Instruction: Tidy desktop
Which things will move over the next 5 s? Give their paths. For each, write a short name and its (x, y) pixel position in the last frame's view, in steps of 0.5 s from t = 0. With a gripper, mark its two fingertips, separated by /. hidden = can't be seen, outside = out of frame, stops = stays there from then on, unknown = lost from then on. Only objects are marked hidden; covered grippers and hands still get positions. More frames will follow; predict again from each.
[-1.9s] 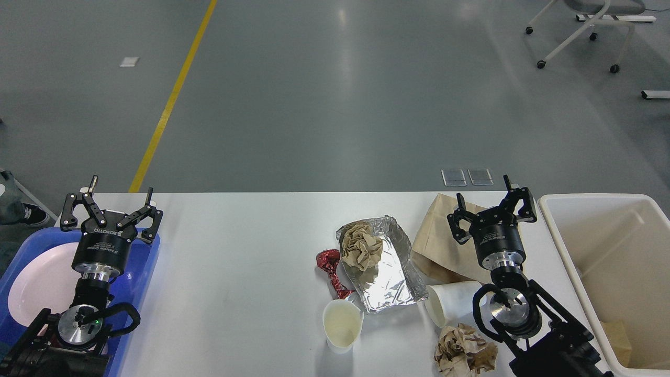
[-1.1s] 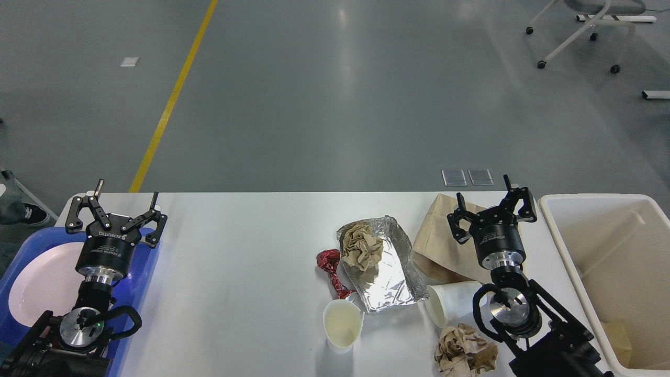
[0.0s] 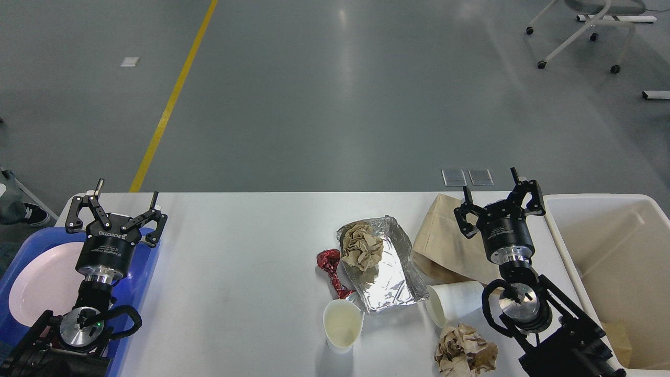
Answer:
robot's right gripper: (511, 168)/(469, 186) (498, 154)/(458, 176) (476, 122)/(472, 160) (432, 147)/(468, 157) (426, 184)/(476, 185) (507, 176)/(574, 176) (496, 185)/(561, 190) (483, 185)/(539, 194) (497, 199)/(539, 209) (480, 231)/(517, 245) (483, 246)/(483, 246)

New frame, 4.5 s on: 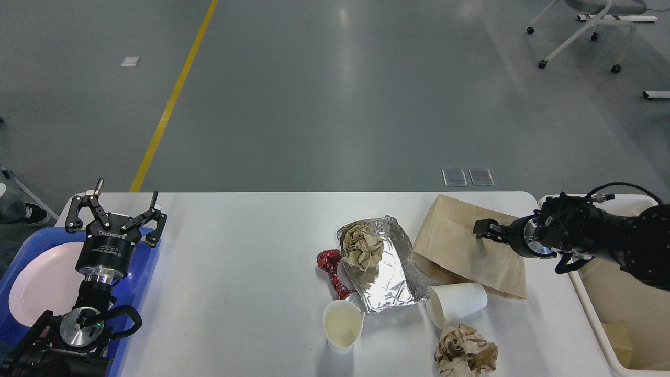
robot's right gripper: (479, 231)/(516, 245) (483, 246)/(483, 246) (503, 243)/(503, 243) (510, 200)/(549, 219) (510, 170)/(565, 182) (521, 210)/(589, 209) (516, 192)/(580, 194) (522, 189)/(566, 202) (506, 198)/(543, 212) (492, 214)/(526, 230) (486, 240)/(521, 254)

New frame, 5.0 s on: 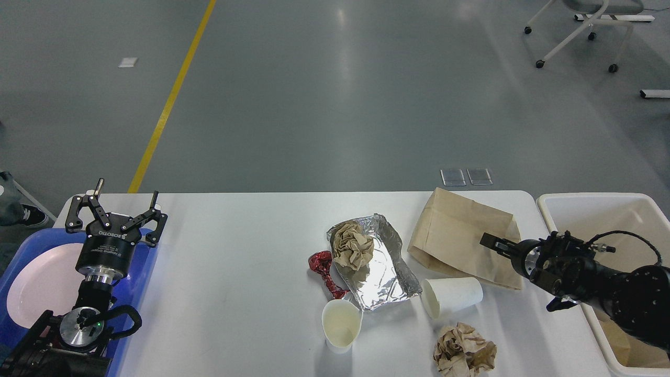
brown paper bag: (465, 239) (463, 240) (480, 243) (492, 241) (507, 224) (528, 213) (566, 201) (643, 211) (655, 237) (628, 272) (623, 296)
robot's right gripper: (486, 239)/(522, 253) (497, 255)/(497, 255) (512, 261)/(512, 261) (528, 247)/(528, 247) (556, 198)/(556, 198) (579, 169)/(579, 169) (594, 166)/(594, 166) outside outside (660, 281)/(660, 281) (645, 312)/(645, 312)

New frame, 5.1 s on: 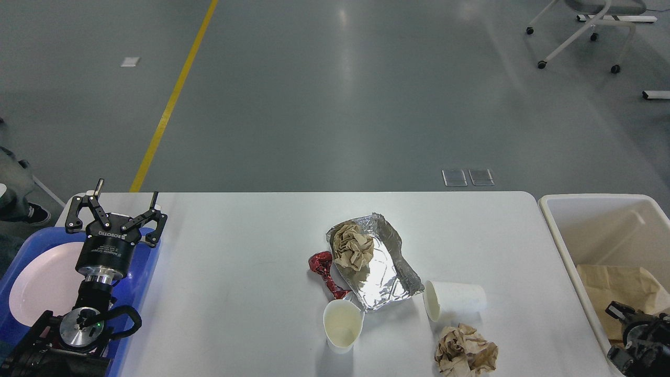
brown paper bag: (623, 298) (623, 303) (625, 305) (601, 280) (594, 278) stops
robot's right gripper: (644, 312)/(644, 312) (634, 316)/(637, 318) (622, 298)/(668, 325) (617, 287)/(662, 313) (597, 252)/(646, 268) (529, 214)/(583, 225) (509, 223)/(575, 221) (504, 217)/(571, 215) (501, 250)/(564, 249) (468, 335)/(519, 337) (454, 350)/(500, 354)

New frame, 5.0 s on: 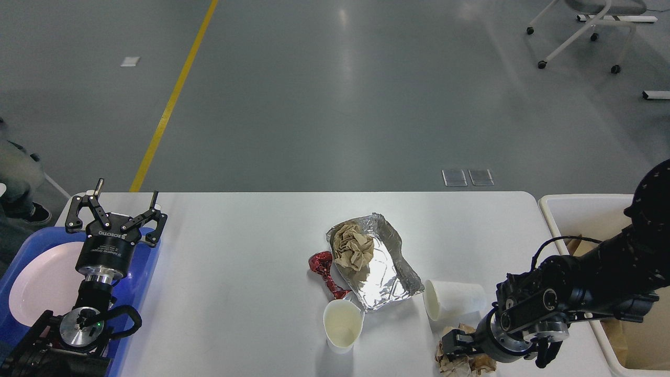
crumpled brown paper: (466, 351) (460, 352) (467, 350) (477, 331) (502, 289) (531, 241) (585, 227) (645, 262) (626, 288) (631, 293) (636, 290)
robot's right gripper: (454, 350)/(500, 354) (463, 357)/(465, 358) (470, 356)/(470, 356) (475, 348)/(475, 348) (503, 298)/(503, 298) (530, 248)/(530, 248) (595, 234)/(595, 234) (657, 267)/(657, 267) (634, 292)/(634, 292) (631, 296)/(643, 304) (624, 286)/(668, 315)

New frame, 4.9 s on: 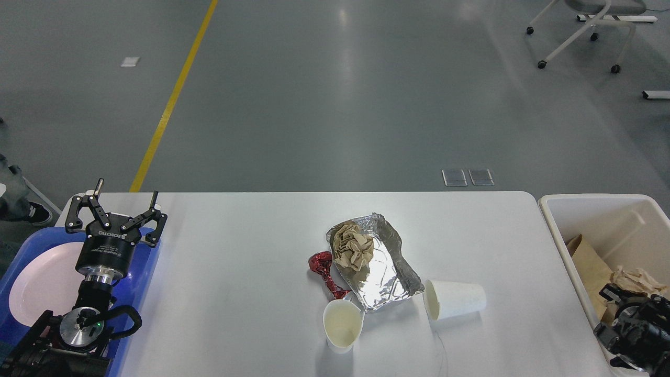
robot's right gripper: (624, 285)/(668, 315) (623, 284)/(668, 313) (590, 239)/(639, 252) (516, 212)/(570, 213) (492, 213)/(559, 210) (480, 189)/(546, 190) (468, 200)/(529, 204) (460, 188)/(497, 228) (472, 233)/(487, 278) (469, 268)/(484, 310) (454, 276)/(467, 317)

